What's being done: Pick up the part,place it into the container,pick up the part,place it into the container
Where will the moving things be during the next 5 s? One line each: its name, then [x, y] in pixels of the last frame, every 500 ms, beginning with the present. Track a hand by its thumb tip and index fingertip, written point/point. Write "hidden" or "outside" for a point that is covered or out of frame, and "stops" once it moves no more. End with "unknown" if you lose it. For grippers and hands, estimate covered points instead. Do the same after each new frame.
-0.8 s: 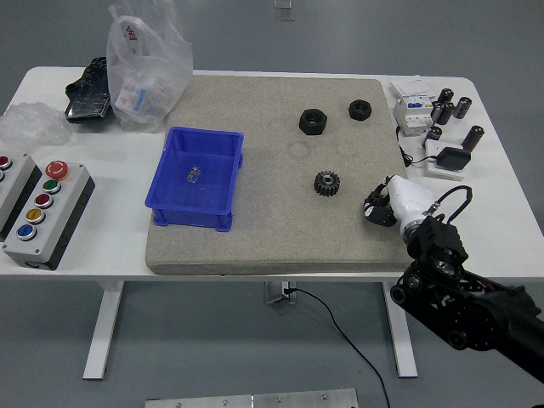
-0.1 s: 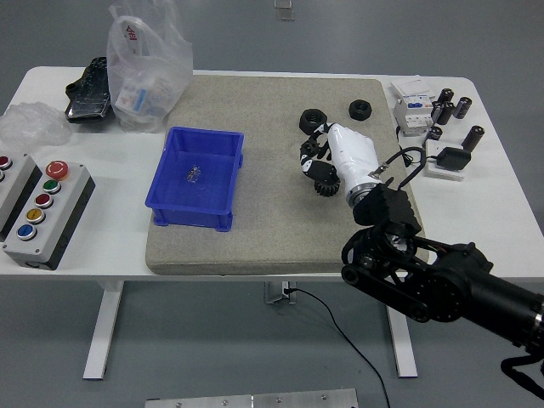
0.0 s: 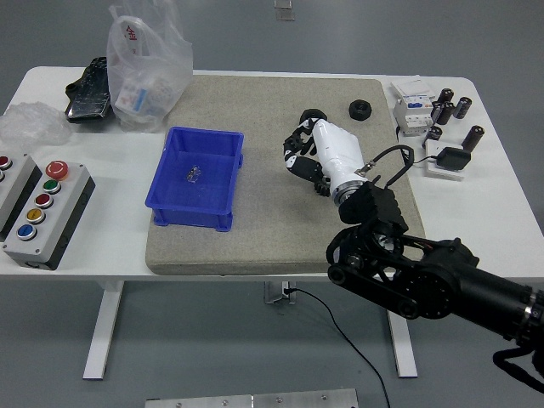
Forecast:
small black gear: [292, 145] [217, 153] [204, 184] [194, 208] stops
large black gear: [326, 183] hidden hidden hidden hidden [326, 183] [320, 175] [266, 162] [215, 161] [211, 167] [227, 182]
blue plastic bin: [196, 178] [196, 178] [196, 178] [196, 178] [196, 178] [196, 178] [196, 178] [196, 178] [196, 178] [196, 178] [209, 180]
white and black robot hand: [287, 156]/[287, 143] [213, 166]/[210, 152] [230, 161]/[236, 136] [251, 164]/[267, 128] [285, 195]/[312, 154] [305, 195]/[323, 169] [310, 187]/[315, 167] [259, 178]/[260, 153] [209, 179]/[209, 150] [205, 184]/[205, 155] [202, 185]/[206, 146]

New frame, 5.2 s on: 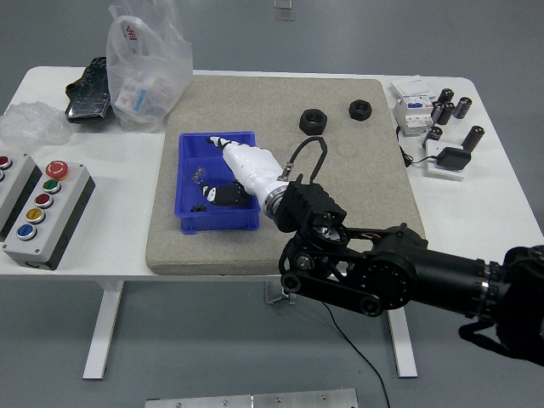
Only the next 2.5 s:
white and black robot hand: [201, 185]/[207, 139] [275, 129]/[295, 88] [362, 100]/[385, 73] [445, 110]/[453, 94] [483, 129]/[490, 110] [494, 128]/[501, 106]

